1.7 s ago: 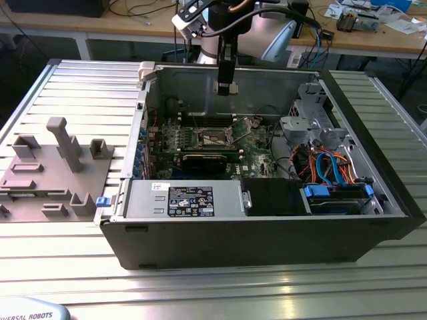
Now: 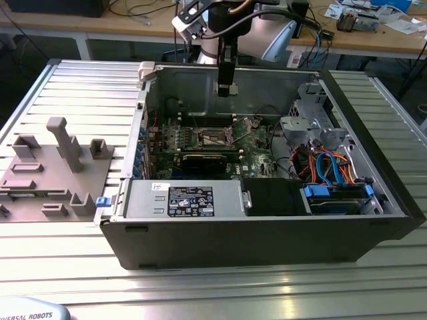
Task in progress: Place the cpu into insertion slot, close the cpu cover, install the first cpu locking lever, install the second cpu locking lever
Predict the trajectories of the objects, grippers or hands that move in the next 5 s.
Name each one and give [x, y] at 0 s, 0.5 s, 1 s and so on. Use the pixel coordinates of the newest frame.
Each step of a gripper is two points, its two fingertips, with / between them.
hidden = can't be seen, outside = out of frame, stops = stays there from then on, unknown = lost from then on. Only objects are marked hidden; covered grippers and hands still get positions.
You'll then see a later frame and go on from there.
silver CPU chip: [225, 89] [225, 94] [225, 94] [225, 95] [225, 98] [224, 104] [223, 105] [223, 106] stops
gripper: [223, 96]/[223, 84] [222, 101]/[223, 88] [222, 101]/[223, 89] [222, 102]/[223, 89] [222, 103]/[222, 91] [222, 106]/[222, 93] [221, 112]/[221, 99] [221, 113]/[221, 100] stops

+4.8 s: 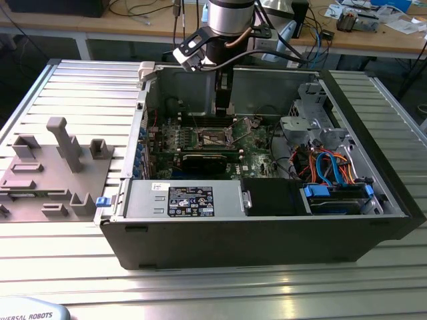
silver CPU chip: [223, 109] [223, 110] [222, 111] [222, 113] [222, 114] [222, 114] stops
gripper: [221, 115]/[221, 103] [220, 116]/[221, 104] [220, 118]/[221, 105] [220, 119]/[221, 106] [220, 121]/[220, 109] [220, 122]/[220, 110] stops

